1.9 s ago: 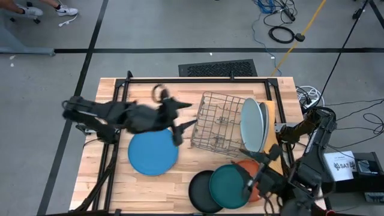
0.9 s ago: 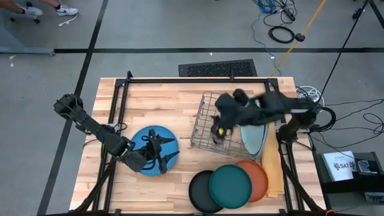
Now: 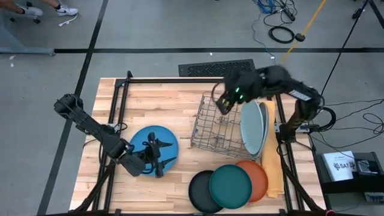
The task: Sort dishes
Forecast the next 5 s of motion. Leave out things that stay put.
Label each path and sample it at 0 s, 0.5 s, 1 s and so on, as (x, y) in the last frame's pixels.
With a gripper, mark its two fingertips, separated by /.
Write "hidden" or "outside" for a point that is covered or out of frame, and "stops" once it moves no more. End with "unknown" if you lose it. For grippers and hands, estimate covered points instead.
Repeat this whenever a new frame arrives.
robot's left gripper: (174, 145)/(177, 158) (177, 139)/(179, 151) (184, 133)/(185, 145) (186, 130)/(188, 143) (189, 123)/(191, 135) (189, 115)/(192, 126) stops
robot's right gripper: (218, 103)/(224, 97) (217, 140)/(223, 133) (180, 148)/(183, 137) (204, 123)/(206, 110) (249, 102)/(253, 93) (246, 98)/(254, 92) (233, 103)/(240, 98) (250, 105)/(256, 100) (254, 111)/(260, 107) (254, 112)/(260, 108) (254, 111)/(257, 110)

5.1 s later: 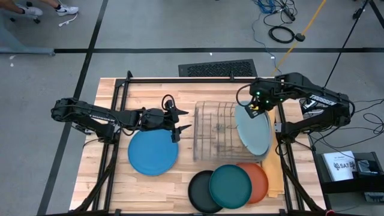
light blue plate: (253, 128) (244, 123) (238, 119) (234, 108) (230, 105) (227, 104) (229, 101) (227, 109) (226, 117) (224, 126) (225, 131)
wire dish rack: (229, 131) (221, 136) stops
dark teal plate: (230, 187) (236, 202) (237, 205) stops
robot's left gripper: (189, 113)/(191, 125) (189, 113)/(191, 125) (189, 113)/(191, 125) (187, 99)/(192, 111) (202, 79)/(202, 92) (211, 81)/(211, 90) (212, 88)/(212, 88) (212, 93)/(212, 94) (214, 106)/(214, 106) (216, 122)/(216, 122) (221, 125)/(221, 125)
robot's right gripper: (254, 111)/(256, 110) (254, 102)/(255, 102) (250, 100)/(251, 99) (243, 90)/(244, 90) (240, 87)/(240, 87) (236, 92)/(236, 91) (233, 104)/(235, 100) (236, 123)/(238, 110) (249, 120)/(250, 107) stops

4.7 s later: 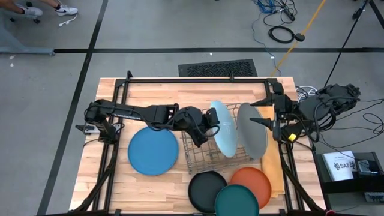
light blue plate: (224, 129) (226, 133) (228, 136) (230, 140) (232, 141) (233, 142) (232, 140) (227, 140) (226, 140) (227, 140) (230, 140)
robot's left gripper: (218, 123)/(218, 123) (222, 126)/(222, 126) (223, 124)/(223, 124) (224, 133)/(224, 133) (226, 133)/(226, 133) (226, 135)/(224, 136) (232, 132)/(228, 134) (225, 123)/(221, 125) (201, 129)/(200, 129) (208, 135)/(208, 135) (225, 135)/(225, 135)

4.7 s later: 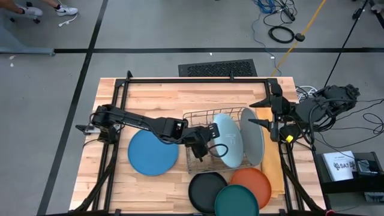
light blue plate: (228, 140) (232, 140) (235, 139) (236, 139) (232, 140) (228, 140) (230, 140) stops
gray plate: (251, 137) (251, 137) (251, 137) (251, 137) (251, 137) (251, 137) (251, 137) (249, 137) (241, 137) stops
robot's left gripper: (213, 135)/(213, 135) (231, 135)/(231, 135) (239, 134)/(239, 134) (243, 122)/(243, 122) (207, 111)/(207, 111) (178, 106)/(178, 106) (182, 110)/(182, 110) stops
robot's right gripper: (248, 120)/(249, 107) (248, 120)/(249, 108) (248, 121)/(249, 108) (244, 132)/(244, 120) (239, 143)/(238, 130) (219, 145)/(219, 144) (205, 142)/(205, 142) (212, 138)/(212, 138) (218, 131)/(218, 131) (216, 135)/(216, 135) (217, 136)/(217, 136)

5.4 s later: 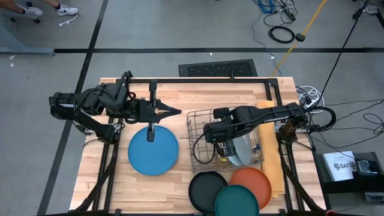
light blue plate: (232, 139) (232, 139) (232, 139) (232, 139) (231, 138) (228, 124) (225, 113) stops
gray plate: (240, 137) (240, 137) (240, 137) (240, 137) (239, 136) (235, 122) (231, 110) stops
wire dish rack: (224, 138) (224, 138) (224, 138) (224, 138) (224, 137) (219, 125) (215, 117) stops
robot's left gripper: (182, 112)/(182, 112) (179, 116)/(179, 116) (167, 131)/(167, 131) (185, 143)/(184, 144) (197, 136)/(191, 141) (196, 124)/(196, 125) (194, 116)/(193, 117) (191, 113)/(187, 119) (165, 133)/(162, 141) (150, 163)/(148, 171) (151, 170)/(150, 180)
robot's right gripper: (218, 135)/(218, 135) (218, 133)/(218, 133) (225, 117)/(225, 117) (232, 112)/(232, 112) (232, 113)/(232, 113) (232, 113)/(232, 113) (233, 114)/(233, 114) (233, 114)/(233, 114) (233, 118)/(233, 118) (230, 120)/(230, 120) (226, 123)/(226, 123)

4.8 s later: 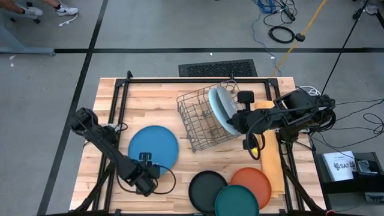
light blue plate: (225, 112) (225, 112) (225, 112) (225, 112) (225, 112) (225, 112) (230, 109) (237, 106) (239, 105) stops
gray plate: (231, 109) (231, 109) (231, 109) (231, 109) (231, 109) (231, 109) (235, 107) (241, 105) (243, 104) stops
bright blue plate: (153, 151) (156, 148) (158, 148) (160, 146) (159, 107) (179, 105) (204, 104) (217, 100) (216, 107) stops
robot's left gripper: (151, 169)/(150, 177) (152, 166)/(152, 174) (153, 169)/(153, 169) (150, 168)/(150, 168) (148, 122)/(148, 122) (174, 124)/(174, 124) (197, 118)/(197, 118) (216, 104)/(216, 104) (216, 115)/(216, 115) (212, 113)/(212, 113) (214, 111)/(214, 111)

